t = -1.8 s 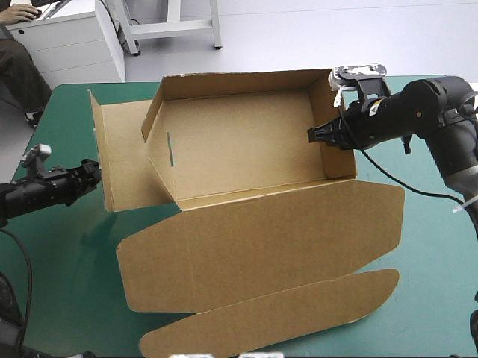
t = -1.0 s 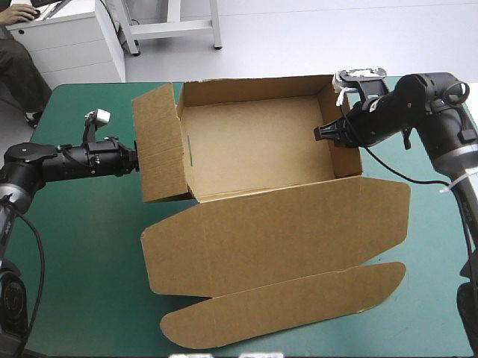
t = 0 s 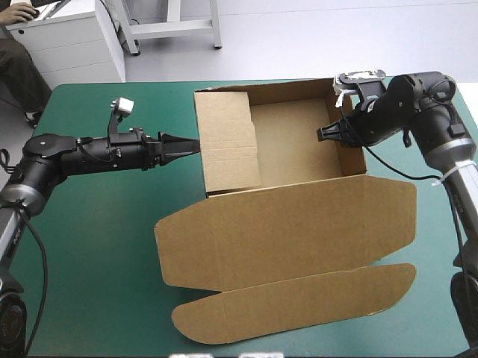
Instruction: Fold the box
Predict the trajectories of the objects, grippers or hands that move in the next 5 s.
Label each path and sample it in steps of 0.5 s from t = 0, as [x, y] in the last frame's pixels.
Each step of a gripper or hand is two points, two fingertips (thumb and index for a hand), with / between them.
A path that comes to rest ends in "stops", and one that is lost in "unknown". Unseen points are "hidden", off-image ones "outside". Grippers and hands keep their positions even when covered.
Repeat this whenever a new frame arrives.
brown cardboard box: [284, 210] [285, 211] [272, 209] [273, 202] [273, 195] [257, 198] [261, 225] [260, 237] stops
left gripper: [202, 144]/[202, 148] [212, 145]/[212, 151] [213, 150]/[213, 155] [204, 143]/[200, 146] [194, 135]/[188, 137] [185, 138]/[179, 139] [194, 152]/[188, 153] [199, 165]/[191, 166] [208, 172]/[181, 169] [205, 152]/[172, 148] [191, 135]/[157, 134]
right gripper: [336, 135]/[342, 134] [335, 135]/[341, 134] [325, 134]/[331, 133] [322, 128]/[328, 128] [318, 123]/[324, 122] [314, 129]/[320, 128] [312, 144]/[318, 144] [306, 159]/[313, 158] [296, 170]/[323, 164] [294, 154]/[327, 149] [307, 138]/[339, 133]

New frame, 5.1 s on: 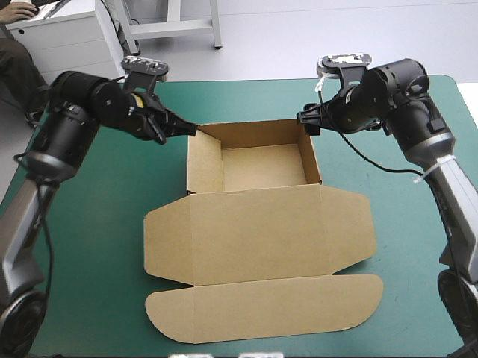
brown cardboard box: [259, 236] [259, 236] [259, 236] [268, 222] [308, 182] [366, 187] [425, 192] [444, 195] stops
left gripper: [187, 132]/[152, 131] [131, 202]/[98, 200] [106, 254]/[74, 255] [108, 268]/[76, 273] [108, 266]/[76, 272] [108, 265]/[76, 272] [108, 264]/[76, 271] [108, 264]/[76, 271] [106, 260]/[74, 267] [109, 256]/[74, 264] [107, 249]/[73, 259]
right gripper: [311, 134]/[343, 129] [303, 154]/[335, 147] [297, 168]/[326, 161] [309, 159]/[328, 155] [347, 122]/[353, 122] outside outside outside outside [400, 144]/[429, 132] [389, 198]/[410, 192]
human hand: [29, 18]/[37, 10] [29, 18]/[37, 10] [29, 19]/[37, 10] [25, 18]/[33, 10] [9, 11]/[20, 2] outside outside outside [31, 19]/[38, 10] stops

